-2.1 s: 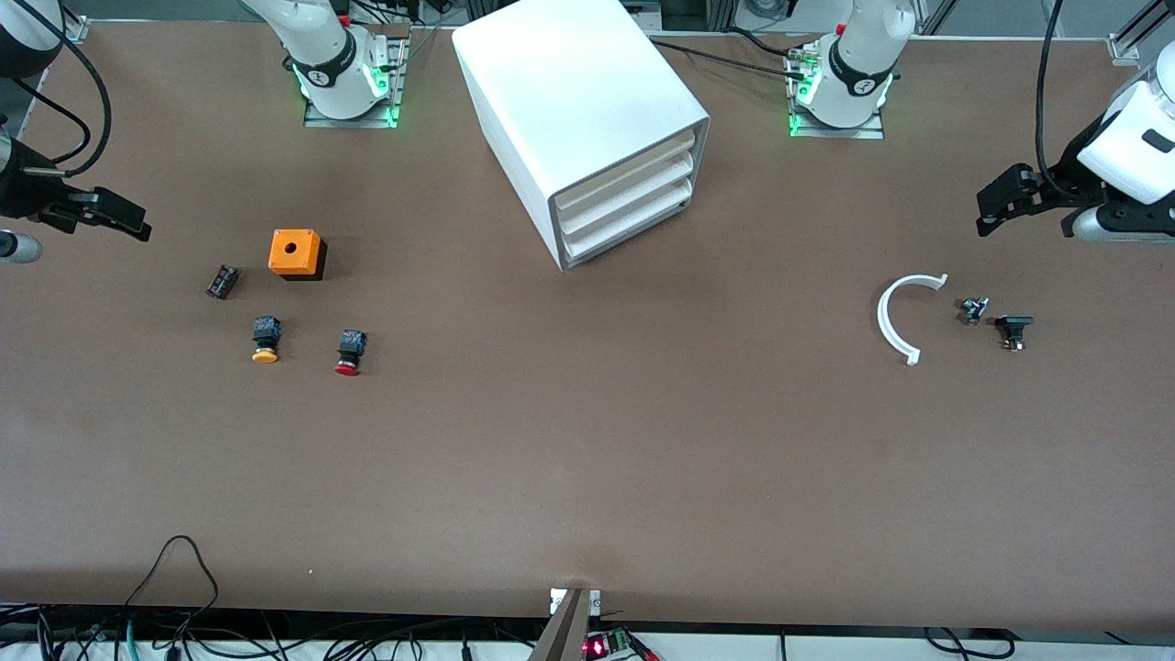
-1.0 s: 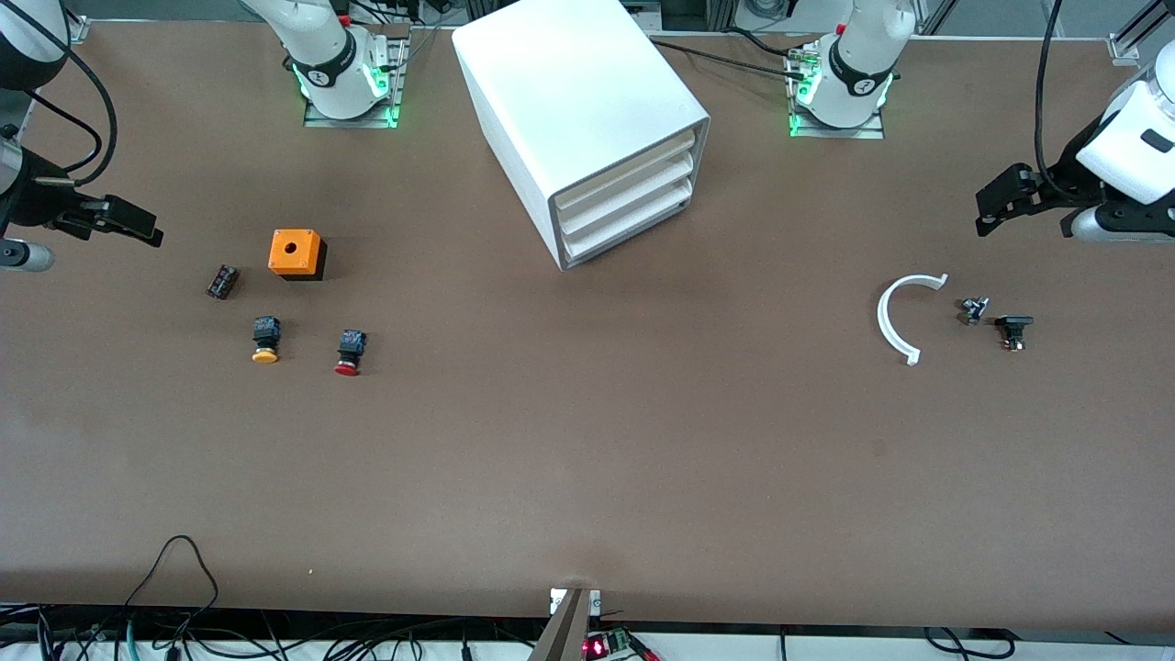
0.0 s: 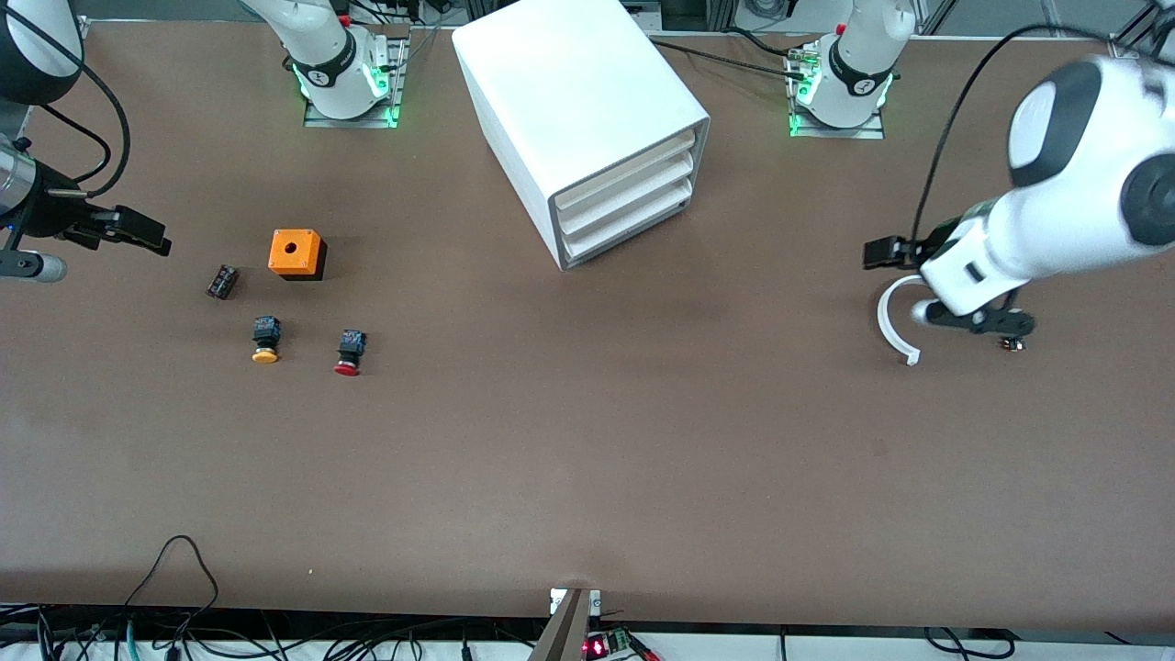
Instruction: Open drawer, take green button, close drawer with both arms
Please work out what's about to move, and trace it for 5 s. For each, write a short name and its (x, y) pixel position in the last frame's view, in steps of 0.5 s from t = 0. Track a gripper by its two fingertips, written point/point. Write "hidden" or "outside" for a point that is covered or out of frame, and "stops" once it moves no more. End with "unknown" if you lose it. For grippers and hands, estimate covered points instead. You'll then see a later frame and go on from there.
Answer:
white bottom drawer: (602, 180) (602, 180) (602, 180) (602, 180) (606, 186) (626, 219) (646, 252) stops
robot's left gripper: (862, 263)/(921, 270) (773, 251)/(811, 258) (711, 226)/(734, 238) (675, 201)/(695, 215) (654, 191)/(668, 200) (668, 220)/(673, 223) (705, 281)/(711, 284) (727, 305)/(750, 320) (803, 320)/(836, 343) (940, 273)/(993, 312) (1001, 228)/(1072, 259)
robot's right gripper: (100, 243)/(165, 250) (118, 253)/(184, 256) (159, 272)/(222, 271) (183, 279)/(242, 278) (185, 281)/(244, 281) (187, 284)/(246, 283) (185, 297)/(246, 294) (262, 343)/(322, 324) (412, 352)/(463, 314) (540, 307)/(573, 254) (601, 319)/(625, 266)

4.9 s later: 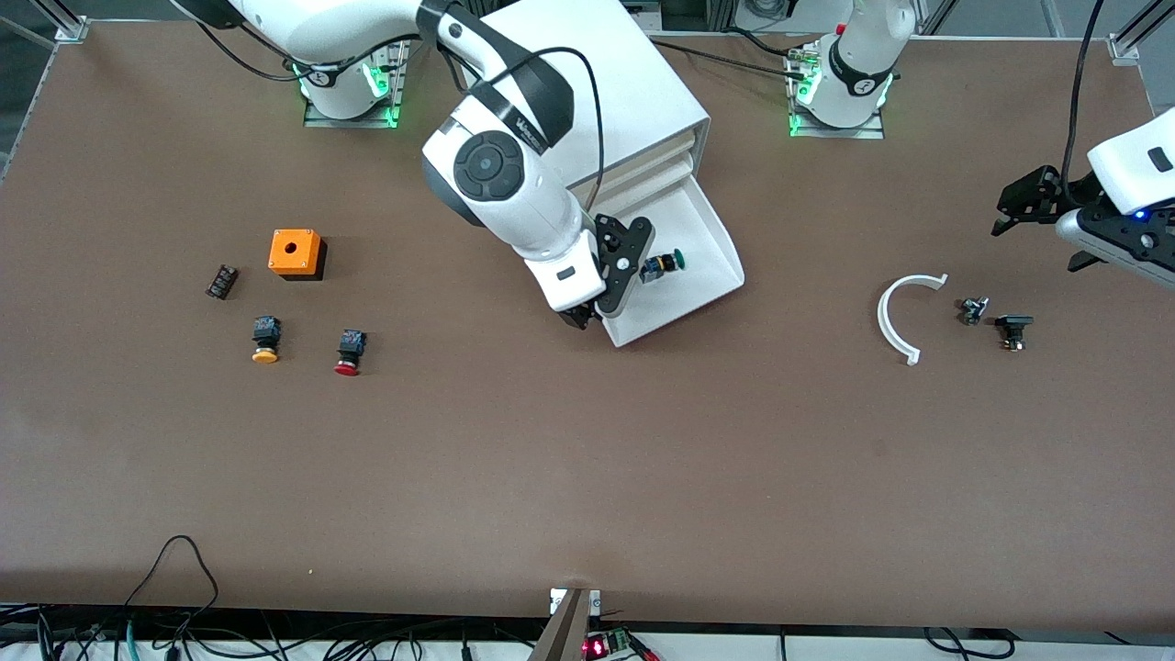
robot's left gripper: (998, 230)/(1068, 262) (1011, 228)/(1086, 250) (1009, 229)/(1085, 249) (1020, 231)/(1096, 247) stops
robot's right gripper: (596, 317)/(621, 264) (626, 319)/(641, 268) (646, 298)/(655, 249) (639, 301)/(641, 253) (646, 293)/(645, 246) (642, 295)/(642, 248) (646, 296)/(645, 250) (648, 293)/(647, 250) (650, 288)/(649, 261) (651, 286)/(649, 271) (666, 283)/(668, 267)

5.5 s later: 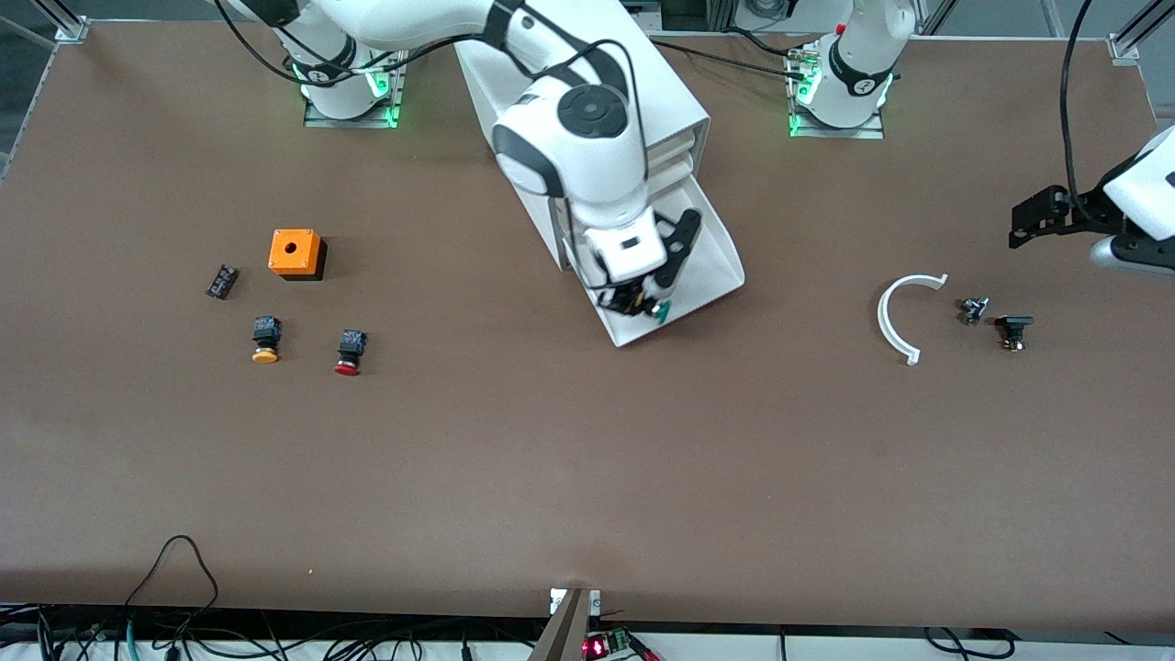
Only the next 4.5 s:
white bottom drawer: (650, 259) (650, 259) (650, 259) (650, 259) (640, 248) (618, 207) (606, 185) stops
green push button: (646, 305) hidden hidden hidden (417, 340) stops
robot's left gripper: (1013, 243)/(1088, 254) (895, 304)/(960, 305) (781, 335)/(834, 325) (705, 339)/(749, 323) (677, 309)/(718, 291) (634, 258)/(678, 247) (621, 229)/(666, 221) (662, 289)/(705, 272) (799, 328)/(851, 312) (962, 263)/(1033, 256)
robot's right gripper: (626, 315)/(635, 299) (488, 383)/(506, 370) (421, 364)/(441, 360) (409, 344)/(427, 344) (408, 336)/(425, 336) (386, 333)/(429, 335) (325, 322)/(384, 331) (214, 306)/(282, 321) (96, 285)/(168, 298) (82, 272)/(153, 280)

